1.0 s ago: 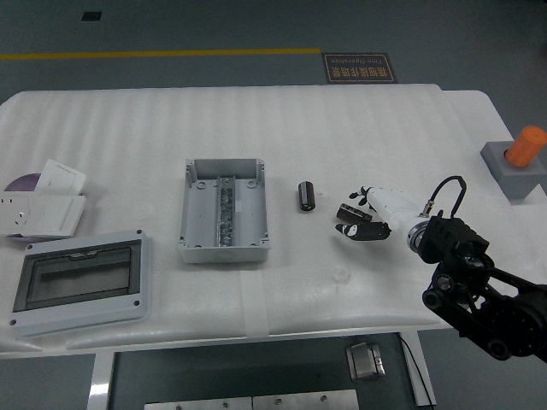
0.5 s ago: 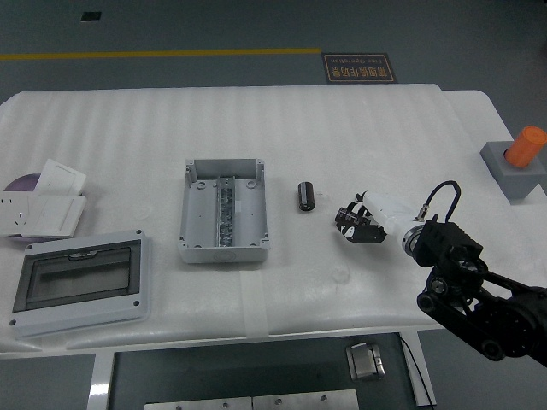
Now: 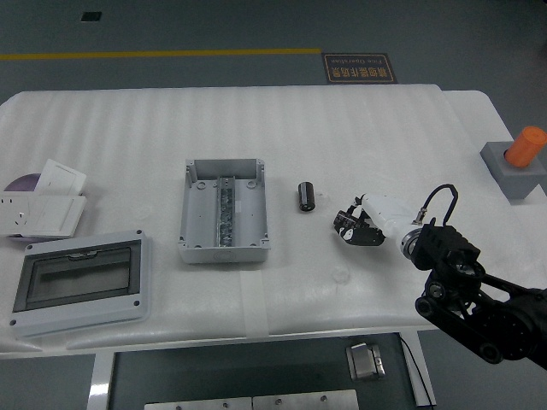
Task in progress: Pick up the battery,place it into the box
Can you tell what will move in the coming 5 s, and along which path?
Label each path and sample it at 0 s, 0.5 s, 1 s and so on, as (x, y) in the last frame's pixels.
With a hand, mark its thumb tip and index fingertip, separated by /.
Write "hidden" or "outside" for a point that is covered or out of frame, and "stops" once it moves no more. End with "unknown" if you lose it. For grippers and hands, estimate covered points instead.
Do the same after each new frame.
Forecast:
black cylindrical battery: (350, 224) (351, 224) (338, 203) (270, 190) (247, 208) (247, 224) (247, 230) stops
black cylindrical battery: (306, 196) (306, 196) (306, 196) (306, 196) (306, 196) (306, 196) (306, 196) (306, 196) (305, 196) (305, 198) (294, 168)
white five-fingered robot hand: (338, 228)/(347, 213) (340, 229)/(348, 213) (328, 210)/(334, 190) (259, 200)/(264, 178) (235, 216)/(236, 195) (266, 198)/(271, 166) (301, 206)/(310, 171) (302, 206)/(311, 174) (303, 212)/(306, 182) (302, 211)/(307, 184) (291, 183)/(297, 153)

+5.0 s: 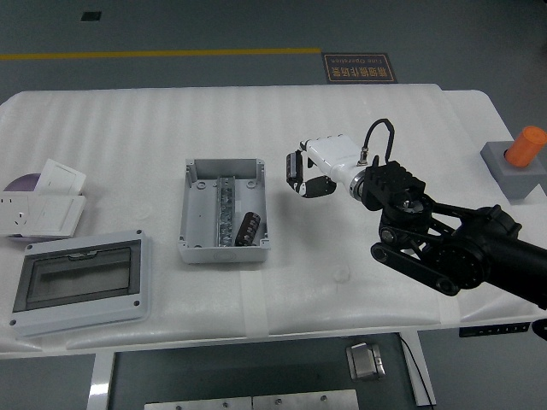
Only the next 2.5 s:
black cylindrical battery: (294, 168) (239, 191) (252, 200) stops
white five-fingered robot hand: (291, 183)/(297, 153) (233, 208)/(237, 174) (239, 214)/(235, 163) (286, 174)/(298, 116) (407, 127)/(441, 84) (488, 98)/(527, 64)

